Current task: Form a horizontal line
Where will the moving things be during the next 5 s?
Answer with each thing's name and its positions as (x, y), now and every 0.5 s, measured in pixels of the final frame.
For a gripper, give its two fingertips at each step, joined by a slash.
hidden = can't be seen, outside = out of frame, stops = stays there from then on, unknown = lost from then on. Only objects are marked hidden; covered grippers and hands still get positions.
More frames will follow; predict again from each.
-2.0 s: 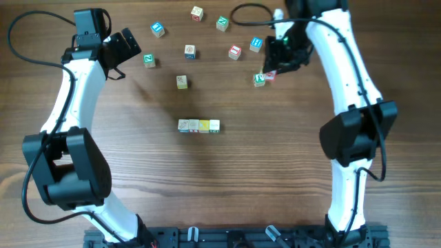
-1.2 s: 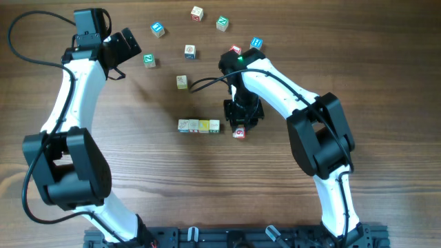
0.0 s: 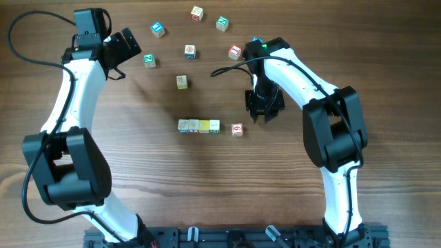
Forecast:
red number 6 block: (237, 130) (236, 131) (235, 131) (230, 129) (226, 128) (225, 128) (225, 127) hidden hidden hidden hidden
robot's right gripper: (256, 121)/(265, 121) (247, 132)/(247, 132) (245, 138)/(245, 138) (240, 134)/(240, 134) (232, 129)/(232, 129) (232, 135)/(232, 135) (248, 117)/(248, 117) (227, 130)/(228, 130) (224, 141)/(225, 141) stops

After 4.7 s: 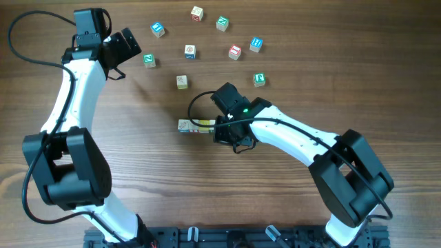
robot's left gripper: (103, 59)/(132, 44) (103, 59)/(132, 44) (103, 59)/(132, 44) (103, 59)/(132, 44) (103, 59)/(132, 44) (103, 59)/(132, 44) (103, 59)/(132, 44) (103, 59)/(132, 44) (92, 38)/(128, 22) (81, 106)/(117, 87) (96, 125)/(128, 110)
robot's right gripper: (223, 139)/(223, 139) (222, 139)/(222, 139) (221, 137)/(222, 137) (223, 137)/(223, 137) (222, 136)/(222, 136) (274, 113)/(277, 113) (276, 89)/(308, 94) (275, 84)/(307, 89) stops

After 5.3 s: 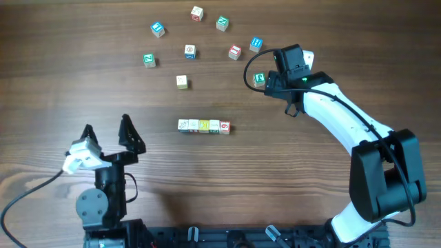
robot's left gripper: (89, 125)/(124, 115) (101, 133)/(133, 124) (105, 137)/(136, 127) stops
robot's right gripper: (275, 83)/(307, 89) (275, 83)/(307, 89) (275, 83)/(307, 89) (275, 83)/(307, 89) (275, 83)/(307, 89) (275, 83)/(307, 89) (278, 81)/(310, 87) (293, 116)/(327, 124) (296, 118)/(329, 125) (317, 124)/(349, 134) (331, 117)/(361, 122)

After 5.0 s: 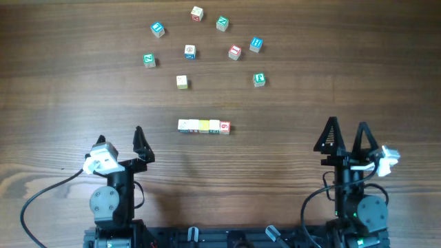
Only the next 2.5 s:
robot's right gripper: (331, 117)/(361, 122) (324, 121)/(353, 128) stops

